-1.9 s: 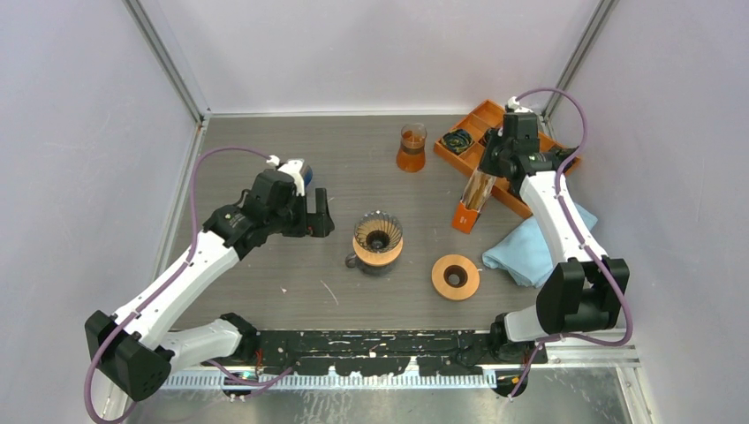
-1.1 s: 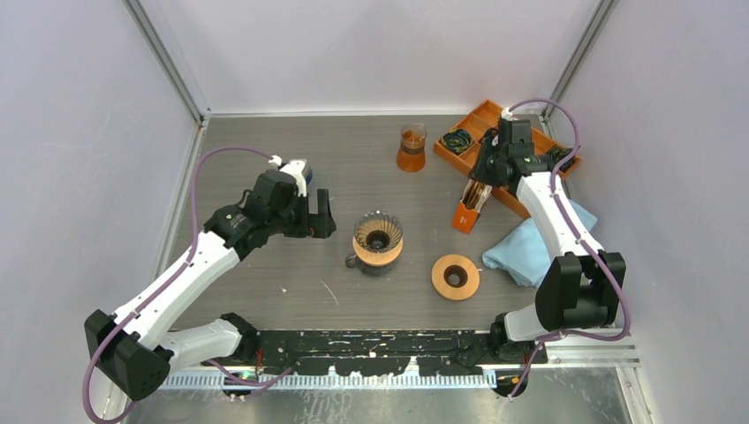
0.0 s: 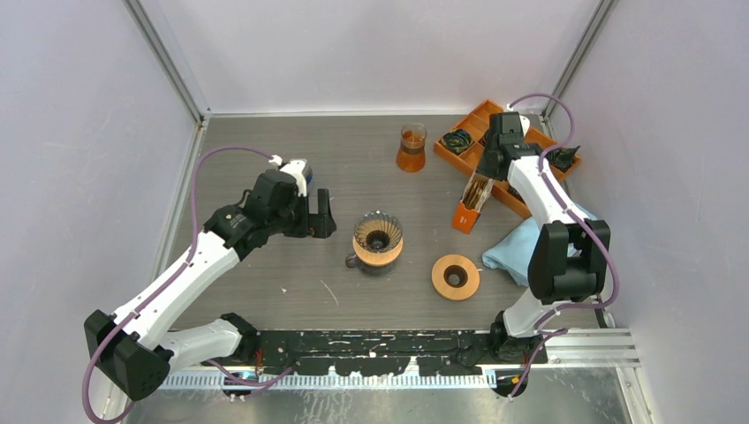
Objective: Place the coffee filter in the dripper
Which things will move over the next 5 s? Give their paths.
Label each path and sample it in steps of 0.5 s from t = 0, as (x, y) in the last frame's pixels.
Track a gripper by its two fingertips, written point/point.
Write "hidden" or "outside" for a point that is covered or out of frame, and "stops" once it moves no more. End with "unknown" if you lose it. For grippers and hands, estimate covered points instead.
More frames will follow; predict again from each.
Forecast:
brown paper coffee filter: (477, 191) (477, 191) (477, 191) (477, 191) (478, 189) (481, 185) (483, 171) (441, 176) (411, 180) (395, 179) (394, 177)
robot's left gripper: (301, 224)/(335, 226) (301, 223)/(335, 226) (301, 223)/(334, 226) (301, 223)/(334, 226) (300, 223)/(333, 226) (301, 223)/(334, 226) (314, 214)/(347, 219) (336, 209)/(368, 214) (357, 204)/(391, 210) (370, 194)/(408, 202) (369, 187)/(405, 194)
robot's right gripper: (484, 172)/(490, 174) (484, 171)/(489, 173) (484, 172)/(489, 174) (483, 176)/(487, 178) (486, 176)/(487, 176) (492, 159)/(493, 159) (487, 139)/(487, 139) (446, 140)/(446, 140) (414, 151)/(414, 151) (402, 157)/(403, 157) (402, 155)/(403, 155)

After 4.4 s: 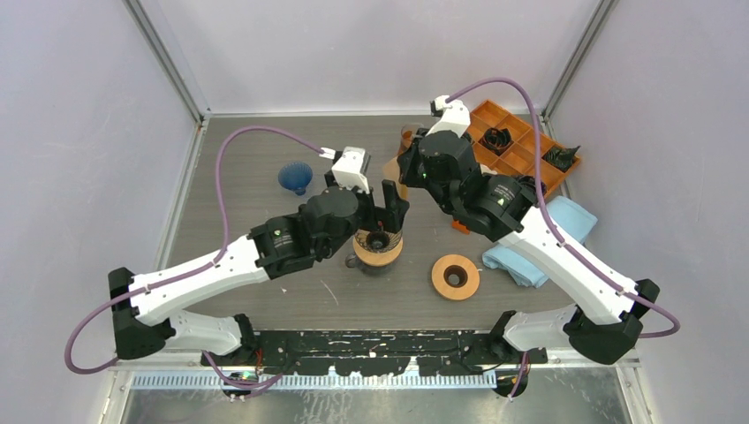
brown paper coffee filter: (396, 179) (395, 177) (393, 177) (392, 177) (390, 179) (386, 183) (373, 184) (359, 185) (354, 185) (352, 190) (354, 198)
robot's left gripper: (370, 194)/(407, 202) (369, 187)/(405, 195) (367, 182)/(403, 190) (365, 176)/(398, 184) (365, 182)/(392, 189) (368, 187)/(376, 189) (358, 193)/(359, 194) (347, 198)/(347, 198) (346, 204)/(347, 204) (341, 205)/(342, 205) (334, 205)/(337, 204)
robot's right gripper: (402, 156)/(403, 157) (403, 155)/(403, 155) (401, 154)/(401, 154) (399, 155)/(399, 155) (398, 158)/(398, 158) (399, 159)/(400, 159) (386, 155)/(399, 156) (368, 166)/(388, 163) (354, 180)/(371, 177) (362, 188)/(369, 187) (370, 189)/(372, 189)

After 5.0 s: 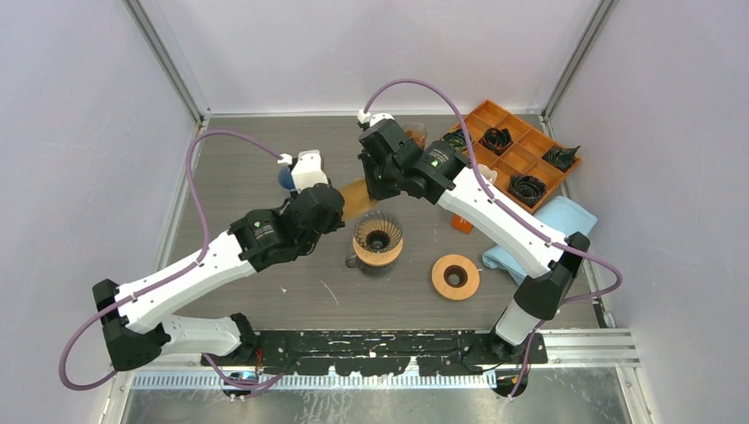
brown paper coffee filter: (355, 199) (360, 210) (360, 214) (348, 212) (343, 210) (346, 208) (351, 211) (365, 218) (377, 223) stops
robot's left gripper: (333, 205)/(338, 205) (329, 211)/(351, 211) (343, 210)/(353, 211) (340, 204)/(341, 204) (330, 198)/(331, 198) (330, 203)/(331, 202) (332, 214)/(333, 214) (346, 218)/(347, 218) (360, 227)/(361, 227) stops
robot's right gripper: (371, 190)/(371, 190) (365, 192)/(365, 192) (363, 198)/(363, 198) (356, 198)/(364, 195) (353, 206)/(362, 202) (364, 201)/(367, 200) (369, 205)/(371, 204) (389, 209)/(390, 209) (397, 219)/(399, 219) (400, 224)/(402, 224) (394, 225)/(396, 224)

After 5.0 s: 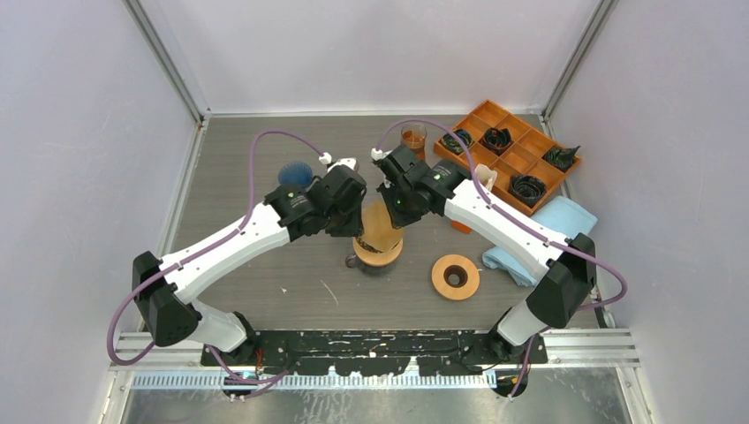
robot's left gripper: (355, 229)/(362, 229) (345, 229)/(363, 229) (342, 232)/(361, 232) stops
robot's right gripper: (394, 225)/(396, 224) (390, 226)/(394, 224) (390, 223)/(403, 219) (392, 221)/(407, 216) (392, 229)/(406, 224) (389, 229)/(406, 223) (387, 226)/(408, 219) (388, 218)/(410, 211) (390, 216)/(413, 209) (391, 213)/(415, 206) (388, 225)/(412, 217)

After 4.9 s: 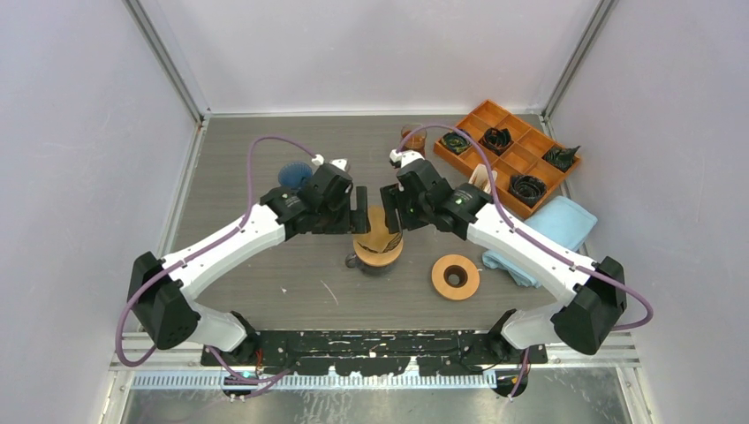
brown paper coffee filter: (378, 230) (378, 230) (378, 230) (378, 230) (378, 230) (378, 230) (378, 230) (378, 230) (378, 230) (373, 219) (370, 207)
glass dripper with wooden collar and server: (377, 242) (377, 242) (377, 242) (377, 242) (377, 242) (377, 242) (377, 242) (377, 242) (377, 242) (374, 235) (372, 223)
robot's left gripper: (337, 228)/(368, 227) (337, 232)/(368, 231) (336, 234)/(367, 233) (336, 234)/(368, 233) (336, 227)/(370, 226) (322, 232)/(354, 235) (314, 252)/(343, 260) (334, 248)/(356, 262) (346, 252)/(357, 262) (354, 253)/(357, 257) (351, 245)/(355, 248)
robot's right gripper: (388, 223)/(411, 216) (391, 233)/(414, 225) (389, 232)/(413, 224) (387, 229)/(412, 221) (386, 219)/(415, 209) (399, 217)/(429, 206) (412, 217)/(444, 205) (414, 218)/(445, 206) (417, 217)/(449, 204) stops

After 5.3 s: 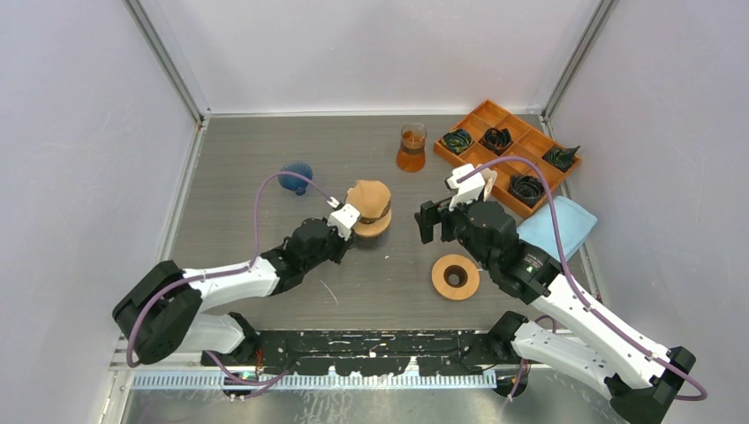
brown paper coffee filter: (370, 199) (372, 184) stops
amber glass carafe: (411, 149) (411, 149) (411, 149) (411, 149) (411, 149) (411, 149) (412, 149) (418, 151) (429, 166) (423, 212) (405, 252)
robot's left gripper: (347, 234)/(351, 237) (351, 219)/(355, 222) (342, 215)/(357, 225) (316, 209)/(347, 226) (268, 205)/(304, 214) (256, 206)/(293, 214) (255, 206)/(293, 215) (253, 205)/(291, 214) (251, 204)/(289, 213) stops
robot's right gripper: (417, 213)/(450, 200) (418, 211)/(452, 198) (415, 210)/(450, 197) (413, 173)/(449, 164) (419, 137)/(449, 137) (414, 134)/(435, 136) (419, 136)/(428, 136) (427, 139)/(430, 139) (447, 152)/(452, 152) (438, 198)/(442, 197) (410, 242)/(414, 240)

